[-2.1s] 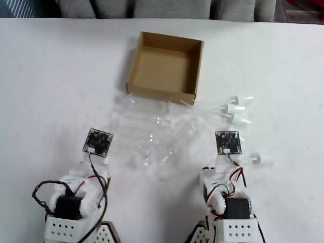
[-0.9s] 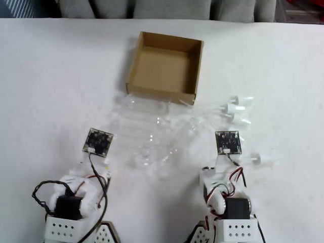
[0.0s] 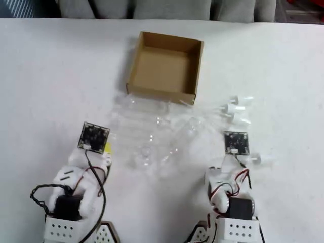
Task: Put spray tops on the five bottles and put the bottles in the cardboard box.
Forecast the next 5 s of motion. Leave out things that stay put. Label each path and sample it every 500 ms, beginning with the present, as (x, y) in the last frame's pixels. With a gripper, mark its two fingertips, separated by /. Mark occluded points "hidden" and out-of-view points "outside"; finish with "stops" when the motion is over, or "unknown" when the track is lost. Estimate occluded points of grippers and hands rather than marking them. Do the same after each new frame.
clear plastic bottle: (145, 155) (145, 155) (145, 155) (145, 155) (141, 154) (125, 152) (104, 149) (97, 175) (92, 183) (92, 184) (91, 186)
left gripper: (105, 141)/(109, 142) (128, 137)/(132, 139) (173, 151)/(176, 154) (166, 137)/(169, 140) (165, 129)/(168, 131) (135, 117)/(138, 118) (98, 112)/(101, 112) (75, 107)/(79, 105) (78, 126)/(87, 125) (71, 150)/(86, 147) (69, 158)/(86, 156)

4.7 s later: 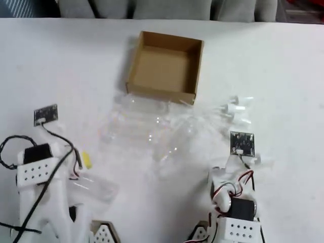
clear plastic bottle: (92, 184) (91, 187) (94, 194) (98, 201) stops
left gripper: (68, 157)/(86, 154) (70, 159)/(87, 157) (73, 150)/(88, 149) (76, 142)/(88, 142) (40, 136)/(50, 133) (11, 135)/(20, 129) (8, 140)/(17, 133) (5, 141)/(13, 134) (3, 143)/(10, 136) outside outside
right gripper: (233, 158)/(237, 158) (233, 158)/(237, 158) (233, 158)/(237, 158) (233, 158)/(237, 158) (222, 155)/(226, 154) (198, 158)/(202, 155) (151, 176)/(153, 172) (111, 194)/(111, 190) (110, 186)/(111, 181) (117, 177)/(119, 172) (113, 194)/(115, 190)

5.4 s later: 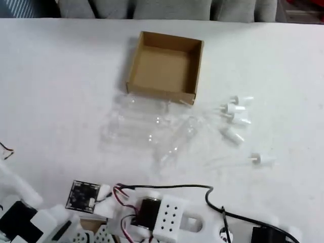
clear plastic bottle: (98, 202) (97, 203) (96, 204) (95, 205) (95, 205) (95, 205) (95, 205) (94, 206) (96, 184) (103, 159) (108, 160)
right gripper: (110, 208)/(111, 204) (109, 207)/(110, 202) (108, 206)/(110, 200) (107, 206)/(109, 198) (107, 209)/(112, 192) (107, 213)/(114, 186) (106, 213)/(116, 169) (101, 215)/(116, 176) (103, 191)/(120, 163) (110, 174)/(127, 151) (125, 163)/(137, 148)

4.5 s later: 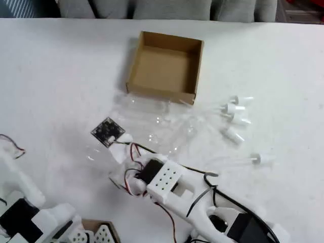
clear plastic bottle: (103, 159) (108, 160) (112, 160) (114, 161) (112, 162) (111, 162) (111, 165) (111, 168) (109, 168) (101, 164) (94, 161)
left gripper: outside outside outside (99, 146)/(115, 143) (94, 144)/(111, 139) (93, 143)/(112, 138) (94, 150)/(117, 145) (96, 163)/(123, 156) (96, 159)/(120, 155) (89, 152)/(116, 151) (82, 145)/(111, 146)
right gripper: (110, 174)/(127, 151) (125, 163)/(137, 148) (140, 153)/(147, 145) (149, 146)/(153, 143) (149, 146)/(153, 143) (149, 146)/(153, 143) (149, 146)/(153, 143) (149, 146)/(153, 143) (151, 144)/(156, 141) (158, 139)/(162, 136) (164, 134)/(169, 131)

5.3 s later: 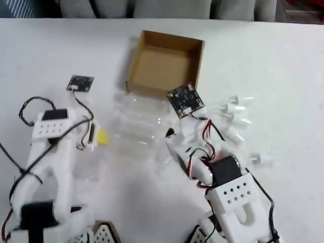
clear plastic bottle: (90, 159) (90, 159) (90, 158) (90, 155) (91, 152) (91, 151) (89, 151) (86, 148) (83, 142) (81, 140) (81, 140)
left gripper: (78, 140)/(108, 144) (80, 141)/(110, 146) (81, 141)/(111, 146) (83, 139)/(108, 142) (81, 138)/(110, 139) (80, 139)/(112, 141) (81, 139)/(109, 142) (78, 137)/(103, 140) (73, 134)/(97, 135) (71, 133)/(95, 133) (71, 133)/(95, 133)
right gripper: (168, 131)/(173, 129) (166, 131)/(171, 129) (165, 131)/(170, 129) (165, 131)/(170, 129) (165, 131)/(170, 129) (165, 131)/(170, 129) (165, 131)/(170, 129) (176, 117)/(181, 116) (193, 95)/(201, 94) (198, 73)/(210, 73) (197, 66)/(212, 66)

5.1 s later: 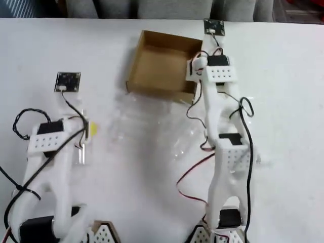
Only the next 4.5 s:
cardboard box: (166, 67) (166, 67) (160, 76) (160, 83) (159, 89) (158, 95) (156, 101) (159, 100) (162, 100) (164, 100)
clear plastic bottle: (146, 104) (146, 104) (144, 116) (143, 124) (142, 131) (141, 139) (140, 146) stops
clear plastic bottle: (143, 123) (143, 123) (142, 134) (140, 141) (140, 149) (139, 157) (138, 165) stops
clear plastic bottle: (140, 140) (140, 140) (138, 151) (136, 160) (136, 169) (135, 177) (135, 186) stops
clear plastic bottle: (185, 140) (185, 140) (185, 140) (184, 143) (183, 148) (182, 153) (181, 158) stops
white spray top: (234, 109) (234, 109) (234, 109) (233, 111) (233, 113) (232, 114) stops
right gripper: (196, 65)/(213, 66) (193, 69)/(209, 68) (193, 81)/(201, 79) (194, 89)/(201, 88) (193, 94)/(200, 94) (191, 100)/(199, 99) (190, 105)/(197, 104) (213, 112)/(220, 111) (236, 118)/(242, 119) (250, 122)/(256, 123)

